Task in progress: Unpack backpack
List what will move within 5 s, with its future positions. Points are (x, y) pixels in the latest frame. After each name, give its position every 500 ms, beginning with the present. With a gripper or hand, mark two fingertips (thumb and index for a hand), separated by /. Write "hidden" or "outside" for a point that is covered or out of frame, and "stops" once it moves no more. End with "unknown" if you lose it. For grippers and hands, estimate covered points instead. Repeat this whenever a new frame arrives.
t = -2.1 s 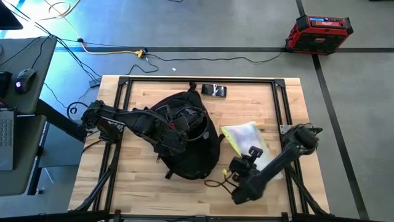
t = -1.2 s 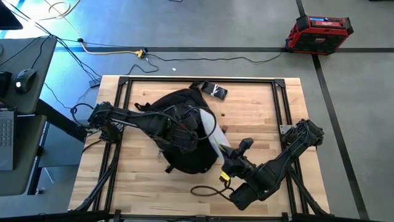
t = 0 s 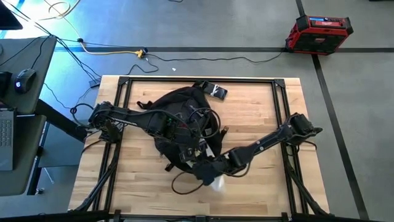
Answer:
white mesh pouch with yellow-green trim: (207, 163) (203, 168) (201, 173) (199, 173) (192, 167) (197, 160) (198, 157) (195, 156) (193, 157) (192, 149) (192, 146)
robot's left gripper: (192, 139)/(192, 139) (187, 142)/(187, 142) (186, 143)/(186, 143) (186, 142)/(186, 142) (187, 140)/(187, 140) (186, 142)/(186, 142) (186, 140)/(186, 140) (187, 142)/(187, 142) (186, 144)/(186, 144) (187, 147)/(187, 147) (185, 149)/(185, 149)
robot's right gripper: (191, 160)/(191, 160) (187, 169)/(185, 162) (194, 189)/(191, 180) (222, 212)/(217, 203) (197, 178)/(197, 173) (197, 160)/(197, 159) (205, 190)/(205, 189) (187, 153)/(187, 152) (188, 169)/(187, 168) (183, 148)/(183, 147) (182, 144)/(182, 144)

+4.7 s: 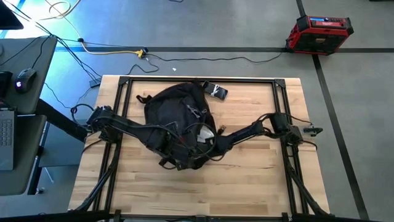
black backpack: (179, 123) (177, 128) (178, 128) (172, 132) (170, 135) (170, 134) (170, 135) (170, 139) (169, 140) (169, 142) (172, 144)
robot's left gripper: (186, 148)/(186, 148) (183, 147)/(183, 147) (184, 147)/(184, 147) (191, 155)/(191, 155) (187, 156)/(187, 156) (186, 155)/(186, 155) (191, 156)/(191, 156) (191, 155)/(191, 155) (184, 161)/(184, 161) (182, 165)/(182, 165) (182, 164)/(182, 164)
robot's right gripper: (181, 142)/(182, 141) (186, 156)/(186, 156) (200, 157)/(200, 157) (187, 142)/(187, 142) (188, 147)/(188, 147) (195, 160)/(195, 160) (186, 143)/(186, 143) (187, 164)/(187, 164) (209, 170)/(205, 166) (202, 164)/(197, 161) (198, 157)/(197, 157)

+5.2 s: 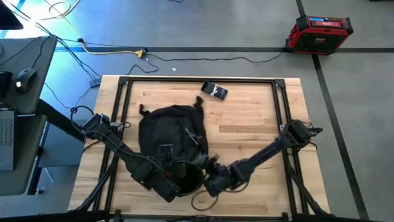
black backpack: (174, 146) (183, 144) (181, 140) (182, 136) (191, 136) (194, 136) (195, 136) (193, 132) (190, 125) (187, 120) (182, 117)
robot's left gripper: (180, 163)/(180, 163) (181, 161)/(181, 161) (179, 169)/(179, 169) (198, 163)/(199, 169) (195, 159)/(196, 167) (184, 160)/(184, 169) (200, 177)/(197, 186) (205, 165)/(204, 174) (207, 154)/(207, 163) (174, 129)/(174, 129) (165, 133)/(165, 133)
robot's right gripper: (203, 166)/(203, 166) (205, 167)/(205, 167) (206, 152)/(206, 152) (216, 141)/(216, 141) (227, 135)/(227, 135) (230, 141)/(231, 134) (233, 146)/(233, 137) (231, 151)/(231, 141) (230, 154)/(230, 143) (227, 137)/(230, 128) (218, 106)/(222, 98)

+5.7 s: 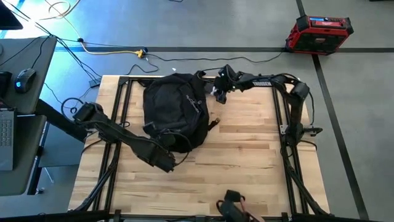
black phone with white band: (214, 89) (213, 89) (213, 89) (213, 89) (213, 89) (215, 92) (221, 107) (221, 109) (220, 109) (221, 110) (224, 115)
human hand: (231, 211)/(242, 199) (230, 215)/(242, 205) (231, 218)/(242, 208) (231, 218)/(242, 208) (233, 217)/(244, 207) (236, 221)/(247, 213) outside outside outside outside outside
robot's right gripper: (215, 97)/(218, 86) (217, 102)/(218, 91) (220, 110)/(221, 99) (213, 101)/(217, 92) (216, 100)/(220, 91) (219, 108)/(223, 98) (227, 120)/(229, 110) (221, 115)/(225, 105) (211, 109)/(215, 99) (211, 112)/(215, 102) (219, 119)/(222, 111)

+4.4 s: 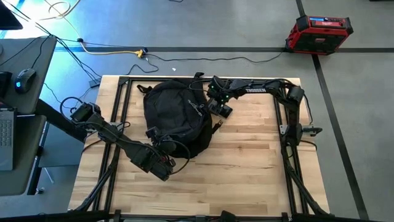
black backpack: (178, 118) (178, 118) (178, 118) (178, 118) (178, 118) (177, 119) (177, 119) (179, 121) (182, 125) stops
black phone with white band: (220, 109) (224, 115) (225, 119) (225, 121) (225, 121) (225, 121) (227, 121) (225, 127) (217, 146) (212, 154) (216, 164)
robot's left gripper: (171, 140)/(171, 140) (171, 141)/(171, 141) (171, 140)/(171, 140) (171, 140)/(171, 140) (169, 141)/(169, 141) (167, 143)/(167, 143) (168, 144)/(168, 144) (177, 142)/(177, 142) (191, 133)/(191, 133) (193, 155)/(193, 155) (179, 159)/(176, 170)
robot's right gripper: (211, 111)/(215, 102) (218, 119)/(221, 111) (220, 118)/(222, 115) (223, 113)/(225, 109) (220, 126)/(222, 113) (216, 125)/(221, 112) (218, 127)/(222, 116) (219, 124)/(222, 112) (209, 157)/(205, 142) (211, 165)/(207, 150) (215, 173)/(210, 158)

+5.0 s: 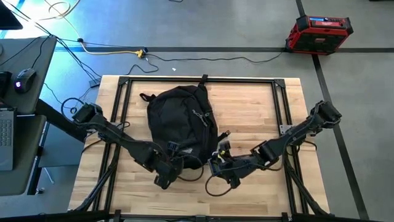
black backpack: (183, 127) (186, 123) (188, 123) (189, 124) (187, 125) (187, 125) (187, 126) (192, 126) (192, 125) (193, 123) (193, 121)
robot's left gripper: (179, 159)/(176, 170) (182, 151)/(181, 152) (197, 144)/(197, 144) (196, 145)/(196, 145) (194, 144)/(194, 144) (192, 144)/(192, 144) (186, 151)/(186, 151) (210, 144)/(209, 149) (182, 153)/(179, 160) (186, 152)/(185, 157) (185, 155)/(184, 159)
robot's right gripper: (215, 173)/(210, 158) (215, 181)/(210, 165) (203, 179)/(197, 166) (199, 155)/(194, 142) (200, 142)/(196, 129) (214, 153)/(209, 141) (227, 163)/(223, 149) (223, 167)/(223, 152) (218, 188)/(215, 171) (214, 146)/(221, 134) (217, 158)/(222, 144)

